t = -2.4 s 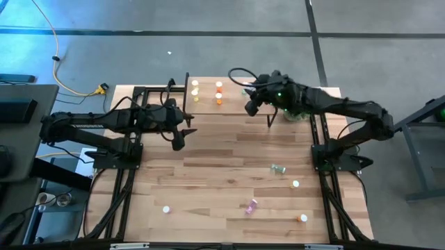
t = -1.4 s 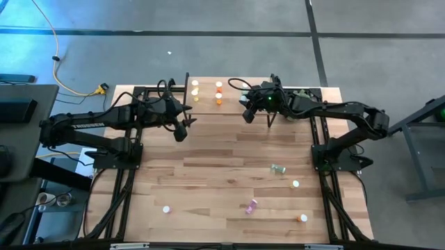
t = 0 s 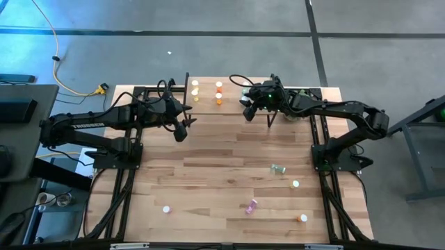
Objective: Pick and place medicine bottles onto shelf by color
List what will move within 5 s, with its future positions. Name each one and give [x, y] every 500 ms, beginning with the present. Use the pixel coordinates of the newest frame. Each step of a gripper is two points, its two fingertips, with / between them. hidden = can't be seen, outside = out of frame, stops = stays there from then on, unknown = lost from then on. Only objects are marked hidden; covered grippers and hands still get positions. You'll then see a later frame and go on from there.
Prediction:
purple medicine bottle: [252, 206] [252, 206] [252, 206] [252, 206] [252, 206] [252, 206] hidden hidden hidden hidden [215, 185]
robot's left gripper: [192, 108]/[196, 119] [192, 109]/[196, 119] [190, 104]/[195, 114] [187, 94]/[193, 104] [185, 103]/[189, 114] [183, 107]/[186, 118] [185, 111]/[187, 123] [185, 112]/[187, 123] [185, 112]/[187, 123] [185, 114]/[186, 126] [184, 136]/[181, 147]
robot's right gripper: [239, 101]/[243, 95] [240, 98]/[244, 93] [240, 105]/[244, 99] [236, 139]/[241, 137] [238, 180]/[244, 181] [242, 207]/[250, 210] [243, 209]/[251, 211] [247, 206]/[254, 208] [246, 208]/[253, 211] [246, 211]/[250, 212] [215, 197]/[217, 197]

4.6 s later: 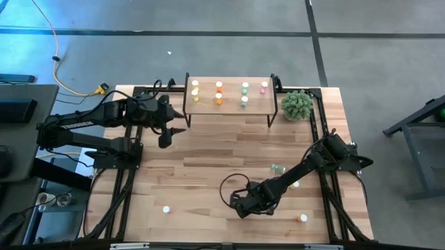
purple medicine bottle: hidden [215, 185] [200, 169] [190, 152] [188, 144] [188, 142] [188, 140] [189, 138] [191, 132] [197, 124] [207, 118]
robot's left gripper: [185, 118]/[186, 130] [184, 139]/[180, 150] [183, 143]/[179, 153] [186, 141]/[181, 151] [191, 135]/[186, 146] [192, 135]/[186, 145] [191, 137]/[188, 143] [190, 138]/[188, 142] [193, 131]/[191, 135] [197, 123]/[197, 128] [210, 118]/[210, 123]
robot's right gripper: [243, 210]/[246, 210] [209, 193]/[212, 192] [195, 176]/[197, 174] [185, 155]/[187, 152] [185, 148]/[188, 144] [184, 148]/[186, 144] [184, 146]/[186, 142] [183, 146]/[187, 142] [192, 142]/[199, 133] [207, 123]/[212, 113] [208, 115]/[209, 104]

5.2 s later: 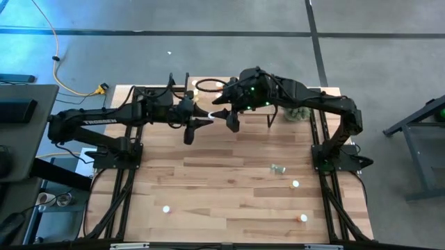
purple medicine bottle: [211, 117] [214, 111] [215, 108] [215, 108] [215, 108] [227, 94] [260, 78] [263, 87] [264, 96] stops
robot's left gripper: [213, 117]/[213, 122] [217, 109]/[218, 114] [217, 107]/[218, 111] [217, 107]/[218, 111] [217, 107]/[218, 112] [215, 102]/[218, 112] [215, 102]/[218, 112] [215, 102]/[218, 112] [215, 100]/[218, 110] [214, 99]/[218, 110] [213, 97]/[217, 106]
robot's right gripper: [211, 114]/[212, 104] [213, 113]/[215, 103] [214, 111]/[215, 102] [214, 109]/[214, 105] [214, 109]/[214, 105] [225, 98]/[226, 93] [258, 78]/[260, 73] [265, 85]/[267, 82] [262, 97]/[264, 93] stops

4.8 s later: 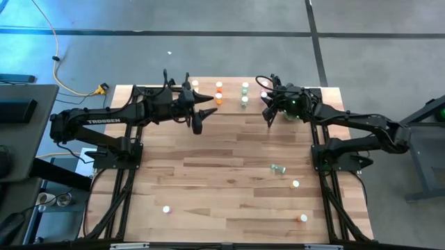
robot's left gripper: [214, 98]/[217, 108] [213, 96]/[217, 106] [213, 96]/[217, 106] [213, 96]/[217, 106] [212, 96]/[215, 106] [201, 107]/[204, 117] [195, 102]/[198, 113] [195, 121]/[195, 131] [189, 141]/[187, 151] [188, 148]/[186, 158] [191, 144]/[190, 154]
robot's right gripper: [261, 97]/[264, 94] [261, 99]/[264, 96] [261, 99]/[264, 96] [260, 100]/[265, 94] [259, 93]/[264, 87] [257, 106]/[261, 100] [259, 126]/[264, 122] [264, 153]/[271, 151] [265, 170]/[272, 168] [270, 164]/[277, 159] [272, 165]/[275, 157]

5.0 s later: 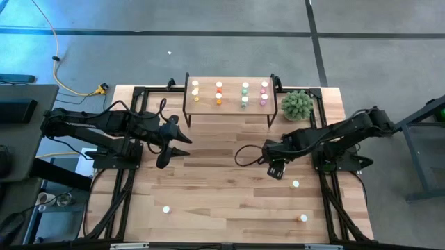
green medicine bottle: [278, 169] [278, 169] [278, 169] [278, 169] [277, 170] [251, 179] [220, 177] [212, 164] [214, 163] stops
robot's left gripper: [192, 144]/[190, 154] [192, 142]/[191, 152] [192, 142]/[191, 152] [192, 139]/[192, 149] [192, 139]/[192, 150] [192, 139]/[191, 150] [193, 145]/[189, 156] [195, 150]/[191, 162] [208, 160]/[204, 172] [216, 158]/[214, 171] [219, 157]/[218, 167]
robot's right gripper: [272, 165]/[275, 158] [274, 172]/[276, 164] [275, 173]/[277, 165] [276, 173]/[278, 167] [275, 173]/[276, 170] [249, 187]/[250, 185] [215, 172]/[216, 174] [210, 160]/[211, 164] stops

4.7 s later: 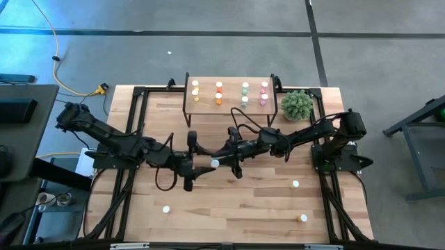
green medicine bottle: [215, 161] [216, 162] [216, 163] [217, 164] [216, 163] [216, 162] [216, 161] [216, 157] [209, 149] [199, 138] [191, 125]
robot's left gripper: [218, 156]/[217, 168] [219, 157]/[218, 167] [219, 159]/[218, 168] [219, 158]/[217, 170] [218, 159]/[218, 168] [218, 160]/[218, 167] [218, 160]/[218, 166] [218, 159]/[218, 165] [212, 147]/[213, 154] [193, 131]/[193, 138] [185, 122]/[186, 129]
robot's right gripper: [211, 158]/[212, 162] [213, 160]/[213, 164] [213, 162]/[214, 166] [213, 160]/[214, 164] [213, 160]/[213, 163] [213, 159]/[213, 163] [210, 152]/[211, 159] [209, 141]/[208, 150] [209, 136]/[208, 140] [209, 138]/[209, 136] [204, 140]/[204, 130]

